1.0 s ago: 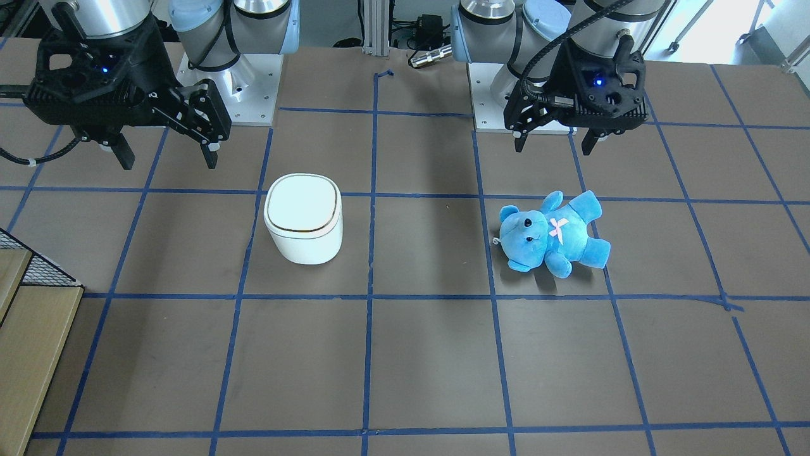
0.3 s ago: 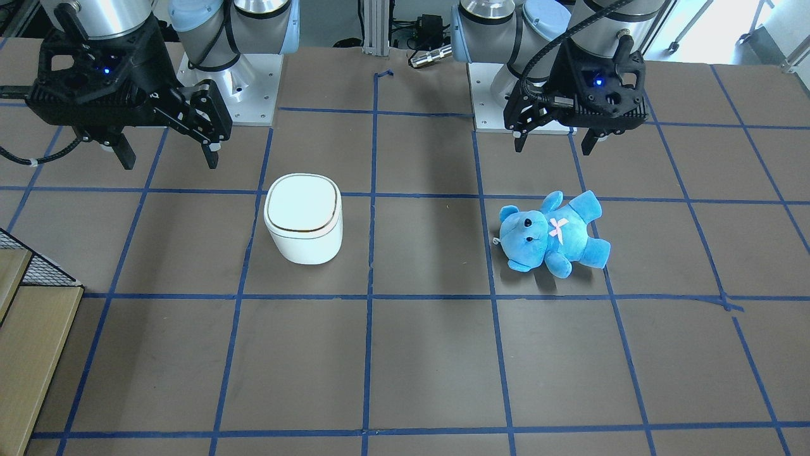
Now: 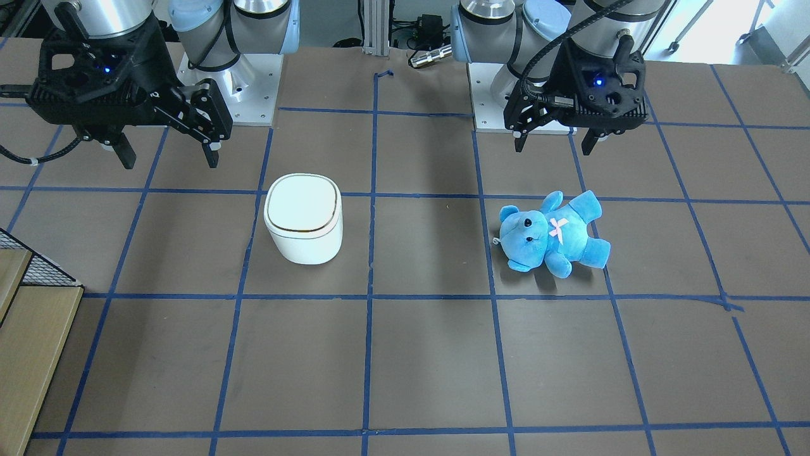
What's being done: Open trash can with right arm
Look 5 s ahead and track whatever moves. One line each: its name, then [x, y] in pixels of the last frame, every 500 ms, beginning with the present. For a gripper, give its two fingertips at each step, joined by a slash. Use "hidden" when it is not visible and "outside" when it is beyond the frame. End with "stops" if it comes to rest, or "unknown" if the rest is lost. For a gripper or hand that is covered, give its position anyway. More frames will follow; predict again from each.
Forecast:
robot's right gripper: [211, 163]/[134, 162] [211, 163]/[135, 162] [205, 168]/[148, 166] [180, 171]/[180, 171] [196, 170]/[196, 170] [237, 169]/[237, 169] [255, 173]/[255, 173] [265, 195]/[265, 195] [271, 202]/[271, 202] stops

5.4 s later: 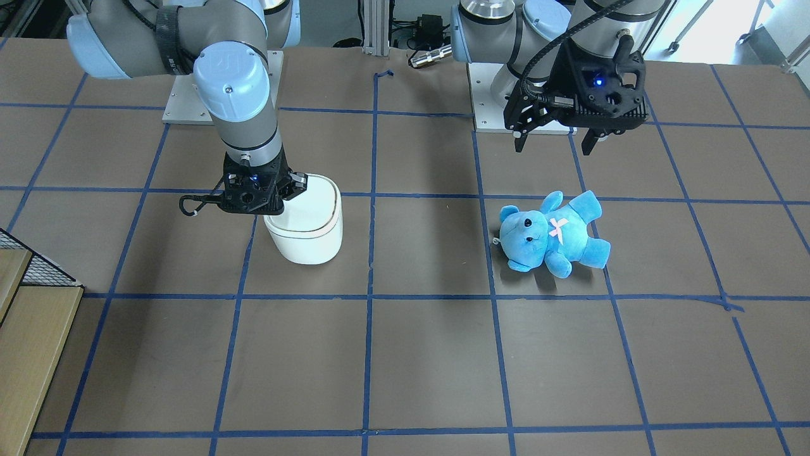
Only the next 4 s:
robot's right gripper: [273, 204]/[273, 204] [273, 205]/[272, 205] [286, 198]/[240, 195] [270, 164]/[205, 159] [234, 155]/[162, 148] [196, 162]/[124, 156] [190, 163]/[117, 160] stops

